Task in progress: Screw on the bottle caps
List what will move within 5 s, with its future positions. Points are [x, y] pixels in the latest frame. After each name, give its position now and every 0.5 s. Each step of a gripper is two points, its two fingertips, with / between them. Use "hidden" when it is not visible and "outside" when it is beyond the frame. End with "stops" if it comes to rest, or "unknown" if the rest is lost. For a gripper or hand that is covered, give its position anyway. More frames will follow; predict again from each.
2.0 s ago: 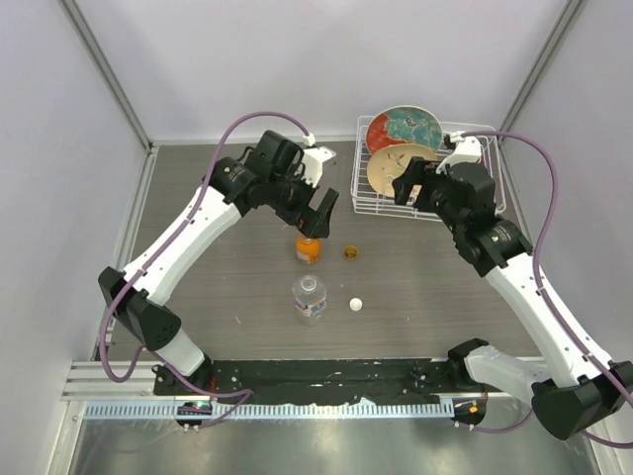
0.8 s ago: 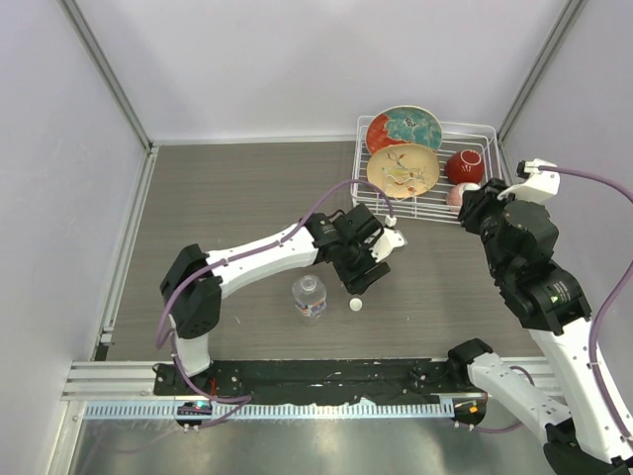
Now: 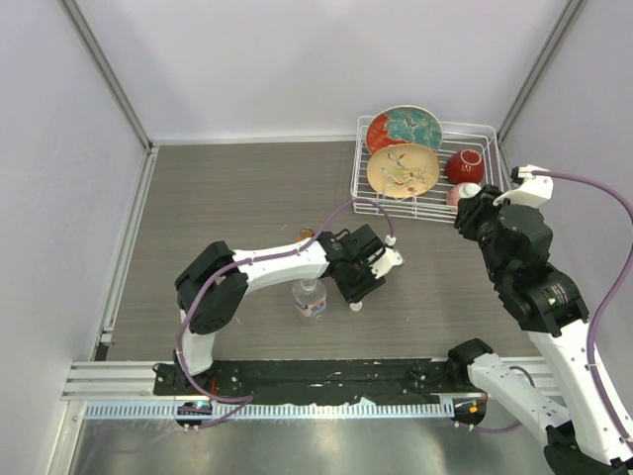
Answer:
white and blue bottle cap: [356, 305] [356, 305] [359, 305] [365, 272] hidden hidden hidden [353, 200] [358, 206] stops
robot's left gripper: [353, 292]/[358, 303] [354, 295]/[358, 303] [359, 301]/[359, 302] [364, 268]/[364, 268] [340, 213]/[340, 214] [345, 214]/[345, 214] [347, 198]/[347, 198] [349, 199]/[350, 199] [357, 205]/[357, 206] stops
robot's right gripper: [460, 200]/[472, 203] [458, 200]/[469, 203] [458, 201]/[468, 203] [452, 193]/[460, 196] [418, 184]/[424, 188] [362, 193]/[369, 204] [356, 183]/[355, 196] [355, 184]/[352, 197] [350, 185]/[348, 198] stops

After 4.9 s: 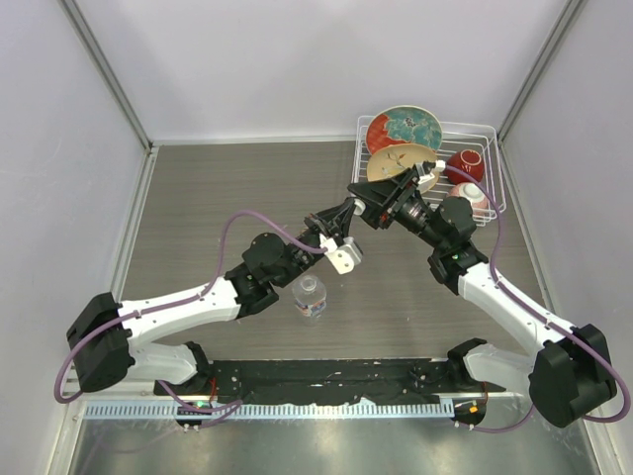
white and blue bottle cap: [359, 207] [358, 206] [358, 208] [360, 213] [365, 209] [372, 203] [377, 199] hidden hidden hidden hidden
clear plastic water bottle: [310, 298] [310, 298] [310, 298] [310, 298] [310, 298] [310, 298] [310, 297] [311, 295] [310, 292] [301, 289] [308, 303]
robot's left gripper: [356, 203]/[356, 204] [355, 202]/[356, 203] [354, 200]/[354, 201] [349, 196]/[356, 208] [294, 179]/[317, 203] [285, 241]/[311, 273] [301, 257]/[323, 286] [305, 270]/[319, 289] [316, 267]/[323, 277] [323, 279]/[326, 291] [339, 298]/[342, 310]
robot's right gripper: [349, 186]/[346, 199] [348, 189]/[346, 199] [349, 191]/[347, 198] [353, 197]/[352, 204] [357, 198]/[360, 203] [364, 184]/[370, 188] [373, 187]/[379, 190] [377, 186]/[383, 190] [380, 189]/[387, 192] [391, 192]/[398, 196] [399, 194]/[407, 198]

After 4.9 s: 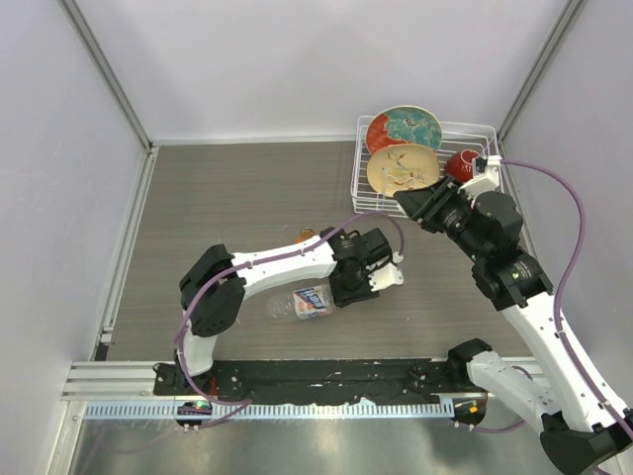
clear plastic water bottle: [308, 302] [311, 312] [311, 312] [311, 312] [311, 312] [311, 310] [312, 280] [321, 256] [331, 250] [335, 254] [335, 262]
robot's left gripper: [341, 296]/[343, 307] [341, 295]/[348, 328] [317, 279]/[323, 316] [303, 286]/[308, 321] [293, 294]/[294, 328] [292, 294]/[292, 322] [291, 280]/[293, 305] [301, 241]/[314, 267] [326, 246]/[343, 265] [336, 257]/[351, 277] [334, 265]/[347, 285]
robot's right gripper: [399, 194]/[406, 198] [398, 193]/[406, 197] [397, 188]/[405, 192] [395, 189]/[404, 192] [395, 188]/[403, 192] [395, 189]/[404, 192] [396, 181]/[404, 184] [387, 169]/[396, 169] [376, 178]/[384, 173] [338, 201]/[344, 193] [338, 212]/[343, 203]

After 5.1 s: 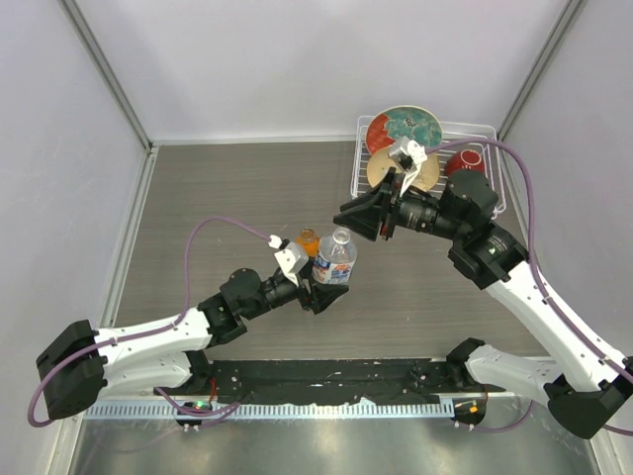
clear plastic water bottle: [334, 264] [333, 266] [332, 267] [332, 267] [332, 267] [328, 262] [325, 255] [325, 246] [321, 241] [313, 236] [305, 224]
robot's left gripper: [334, 265]/[347, 286] [334, 266]/[347, 287] [332, 268]/[345, 289] [332, 268]/[344, 289] [330, 268]/[343, 289] [326, 264]/[339, 284] [321, 258]/[335, 277] [320, 248]/[336, 265] [315, 241]/[333, 256] [311, 239]/[330, 254] [310, 229]/[328, 242]
robot's right gripper: [335, 217]/[340, 208] [327, 232]/[331, 222] [327, 230]/[332, 220] [326, 229]/[331, 220] [328, 231]/[334, 221] [324, 226]/[328, 218] [320, 220]/[327, 212] [325, 209]/[334, 204] [319, 206]/[331, 203] [314, 208]/[326, 206] [304, 213]/[330, 203]

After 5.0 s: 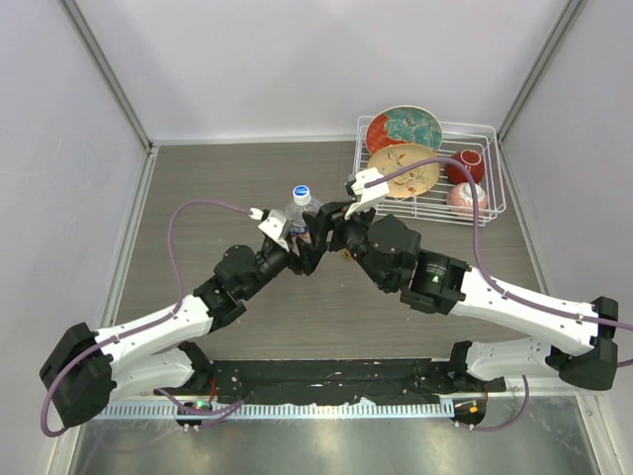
white and blue bottle cap: [302, 193] [309, 203] [325, 233] [327, 235] [326, 234] [325, 231] [325, 223] hidden hidden hidden hidden
clear plastic water bottle: [305, 224] [313, 234] [324, 264] [326, 267] [326, 267] [326, 265] [325, 257] [323, 250] [316, 242] stops
robot's left gripper: [310, 229]/[328, 242] [320, 242]/[334, 258] [333, 267]/[338, 290] [335, 272]/[339, 295] [335, 271]/[339, 293] [335, 270]/[340, 291] [330, 263]/[338, 282] [326, 256]/[336, 274] [316, 247]/[329, 265] stops
robot's right gripper: [305, 213]/[330, 203] [331, 221]/[344, 198] [330, 242]/[329, 215] [321, 245]/[316, 226] [320, 245]/[315, 228] [318, 237]/[316, 226] [318, 225]/[320, 215] [318, 216]/[325, 207] [311, 210]/[322, 204] [308, 207]/[322, 205] [305, 205]/[337, 193]

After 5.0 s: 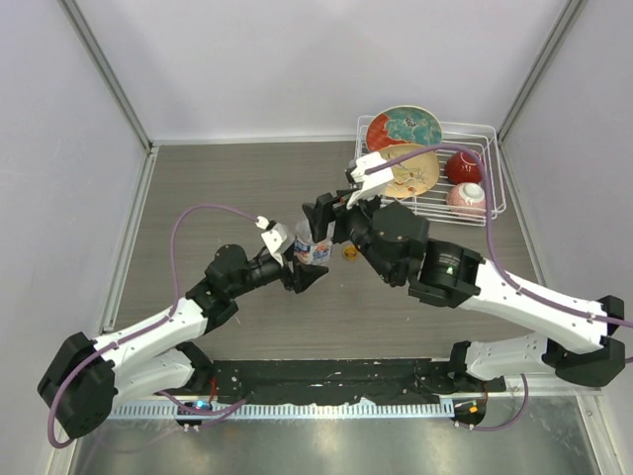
white and blue bottle cap: hidden [322, 231] [324, 244] [324, 242] [323, 240] [322, 238] [319, 229] [312, 214] [306, 211] hidden [320, 217]
clear plastic water bottle: [313, 243] [318, 260] [320, 273] [320, 272] [319, 270] [318, 268] [315, 260] [308, 244] [304, 240] [305, 241] [312, 245]
robot's left gripper: [315, 249]/[327, 267] [327, 270]/[331, 293] [329, 275]/[330, 298] [328, 276]/[330, 299] [328, 275]/[330, 297] [327, 273]/[330, 295] [324, 264]/[330, 285] [311, 249]/[324, 267] [303, 249]/[317, 264] [307, 246]/[320, 264] [312, 251]/[323, 270]
robot's right gripper: [306, 204]/[338, 191] [327, 223]/[337, 195] [323, 258]/[318, 233] [322, 255]/[318, 232] [320, 244]/[320, 223] [320, 244]/[320, 229] [319, 234]/[320, 224] [307, 221]/[315, 213] [302, 213]/[315, 210] [303, 214]/[321, 207] [314, 232]/[330, 212]

